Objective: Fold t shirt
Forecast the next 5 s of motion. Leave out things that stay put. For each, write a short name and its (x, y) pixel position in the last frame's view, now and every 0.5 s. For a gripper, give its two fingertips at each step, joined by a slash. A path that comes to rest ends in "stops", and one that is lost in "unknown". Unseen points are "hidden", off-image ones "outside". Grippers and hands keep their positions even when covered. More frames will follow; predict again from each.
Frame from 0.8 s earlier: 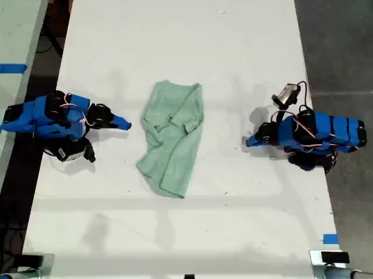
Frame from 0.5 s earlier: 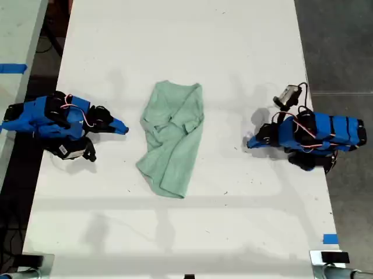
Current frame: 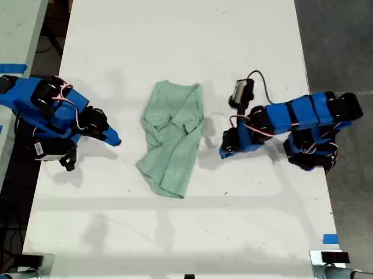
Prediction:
mint green t-shirt: (173, 138) (173, 138) (172, 139) (171, 140) (171, 138) (175, 130) (174, 125) stops
robot's left gripper: (121, 146)/(121, 146) (141, 168)/(149, 171) (154, 181)/(162, 185) (156, 188)/(156, 189) (167, 181)/(167, 181) (171, 116)/(172, 116) (174, 103)/(177, 104) (168, 90)/(182, 91) (132, 74)/(132, 74) (116, 118)/(116, 118) (125, 144)/(127, 143)
robot's right gripper: (221, 153)/(223, 153) (189, 173)/(200, 170) (184, 180)/(195, 176) (183, 187)/(185, 187) (175, 178)/(176, 178) (182, 127)/(183, 127) (198, 111)/(199, 111) (209, 112)/(222, 115) (236, 113)/(236, 113) (257, 142)/(257, 142) (258, 151)/(258, 151)

